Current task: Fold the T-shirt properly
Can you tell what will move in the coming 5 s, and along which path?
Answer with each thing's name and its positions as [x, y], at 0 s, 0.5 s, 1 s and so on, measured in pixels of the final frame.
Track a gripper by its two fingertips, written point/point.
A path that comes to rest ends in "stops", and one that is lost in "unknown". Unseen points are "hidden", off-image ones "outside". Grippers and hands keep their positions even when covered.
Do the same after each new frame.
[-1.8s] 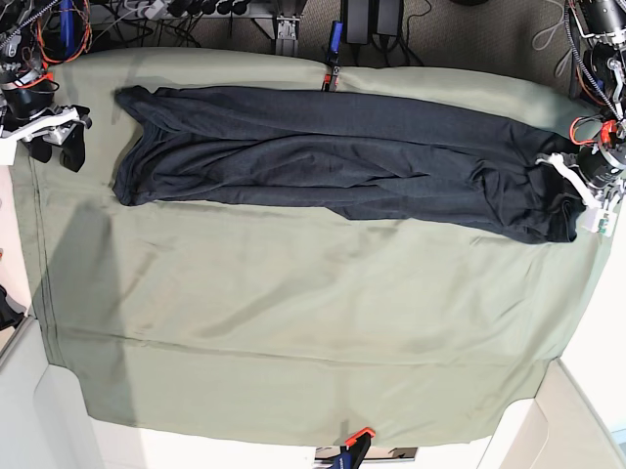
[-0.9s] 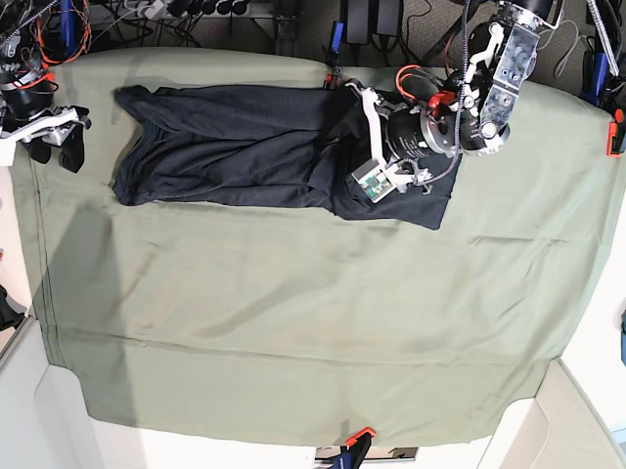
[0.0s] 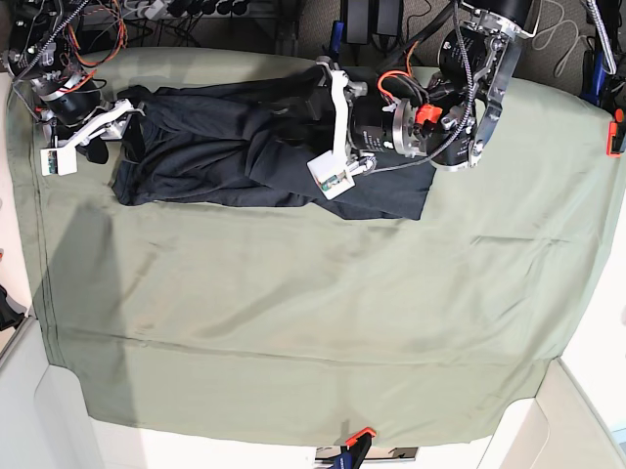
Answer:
dark navy T-shirt: [278, 148] [286, 144] [287, 144] [297, 144] [250, 150] [203, 157] [229, 154] [254, 151] stops
robot's left gripper: [275, 131]/[260, 97] [284, 169]/[267, 135] [368, 204]/[346, 177] [392, 204]/[370, 177] [439, 198]/[416, 176] [466, 202]/[443, 182] [465, 193]/[442, 174] [464, 191]/[441, 172] [422, 147]/[403, 121] [397, 133]/[379, 105] [398, 133]/[380, 105]
robot's right gripper: [128, 163]/[98, 163] [126, 163]/[96, 162] [143, 169]/[116, 166] [205, 169]/[176, 171] [157, 188]/[154, 188] [74, 219]/[71, 219] [223, 215]/[220, 215] [327, 165]/[294, 183] [268, 215]/[229, 232] [219, 210]/[182, 223] [221, 210]/[219, 211]

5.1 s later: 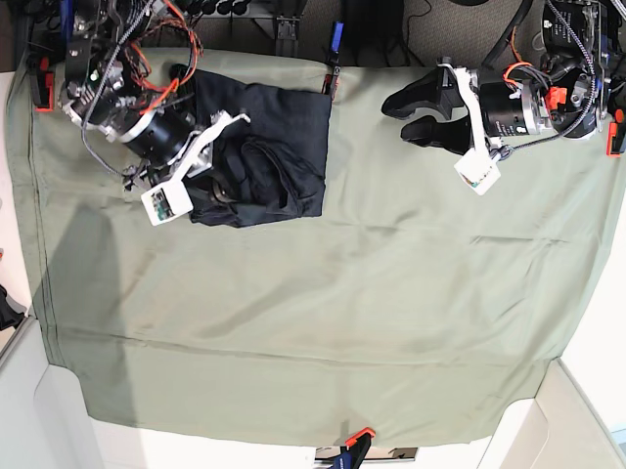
dark navy T-shirt: [252, 149] [251, 149] [251, 146] [248, 143] [248, 143] [248, 143] [248, 143] [248, 145] [275, 163] [299, 178] [299, 178]
robot's left gripper: [398, 133]/[380, 105] [394, 134]/[377, 106] [403, 141]/[385, 113] [393, 118]/[389, 109] [307, 52]/[305, 46] [267, 58]/[265, 53] [286, 74]/[285, 70] [297, 112]/[296, 108] [335, 180]/[333, 177] [374, 202]/[372, 199] [380, 186]/[373, 171]
robot's right gripper: [226, 201]/[224, 202] [239, 136]/[238, 136] [266, 122]/[242, 135] [204, 203]/[204, 203] [146, 227]/[146, 227] [139, 230]/[139, 230] stops

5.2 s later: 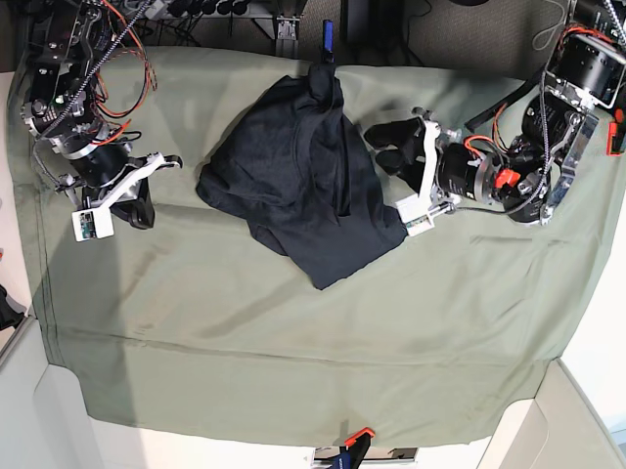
dark navy T-shirt: [299, 178] [299, 178] [299, 178] [299, 177] [299, 177] [302, 185] [307, 194] [310, 193] stops
robot's left gripper: [373, 150]/[362, 125] [355, 156]/[343, 132] [332, 163]/[319, 138] [334, 169]/[316, 143] [302, 150]/[301, 149] [323, 205]/[322, 204] [353, 249]/[352, 248] [352, 219]/[336, 198] [390, 231]/[374, 210] [374, 151]/[370, 145] [380, 194]/[374, 189]
robot's right gripper: [137, 228]/[137, 228] [139, 229]/[138, 229] [139, 228]/[138, 229] [139, 228]/[138, 228] [139, 228]/[138, 228] [139, 228]/[138, 228] [139, 228]/[138, 228] [161, 226]/[132, 228] [160, 227]/[132, 229] [142, 247]/[142, 247] [194, 256]/[194, 256]

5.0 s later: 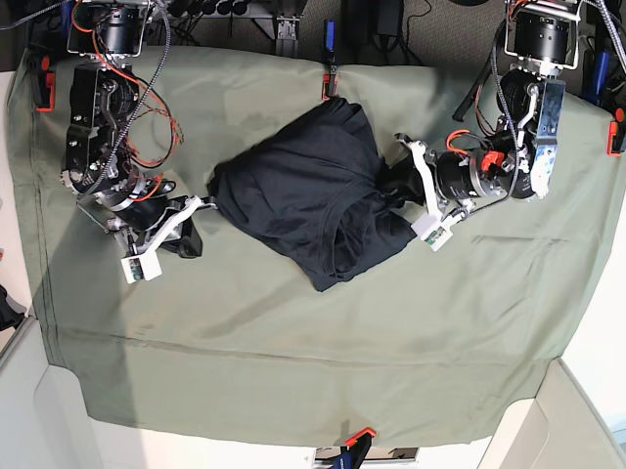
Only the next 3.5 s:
dark navy T-shirt: [312, 193] [329, 200] [343, 201] [352, 193] stops
robot's left gripper: [378, 191]/[373, 186] [390, 235]/[385, 231] [387, 242]/[381, 238] [411, 247]/[400, 238] [468, 204]/[458, 194] [493, 48]/[484, 39] outside outside
robot's right gripper: [188, 258]/[188, 258] [250, 221]/[250, 221] [314, 158]/[313, 158] [283, 169]/[282, 170] [216, 162]/[216, 163] [193, 37]/[192, 38] outside outside

